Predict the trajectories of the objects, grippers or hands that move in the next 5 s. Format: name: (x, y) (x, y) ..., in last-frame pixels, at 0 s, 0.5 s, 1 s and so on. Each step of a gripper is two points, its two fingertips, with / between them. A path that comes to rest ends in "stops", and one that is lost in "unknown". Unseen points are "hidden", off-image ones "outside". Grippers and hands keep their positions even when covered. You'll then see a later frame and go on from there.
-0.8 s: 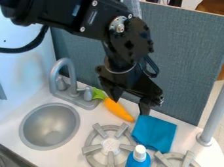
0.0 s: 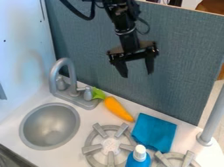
orange toy carrot: (114, 105) (114, 105) (114, 105) (114, 105) (114, 105) (114, 105) (114, 105) (114, 105) (117, 107) (120, 109) (122, 103)
black robot gripper: (125, 77)/(150, 74) (122, 88)/(143, 84) (118, 100)/(137, 95) (118, 109)/(135, 103) (113, 109)/(129, 102) (103, 103)/(118, 96) (99, 104)/(113, 97) (100, 108)/(113, 101) (105, 112)/(119, 105) (111, 115)/(125, 108) (114, 110)/(125, 103)

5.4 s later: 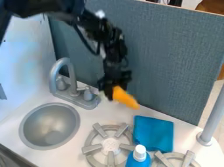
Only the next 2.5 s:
orange toy carrot: (120, 95) (125, 85) (141, 109) (157, 130) (172, 146) (175, 158)
black robot gripper: (111, 100)/(123, 95) (116, 90)/(130, 86) (131, 109)/(148, 110) (146, 127)/(166, 129) (159, 141)/(181, 144) (163, 156)/(185, 159)

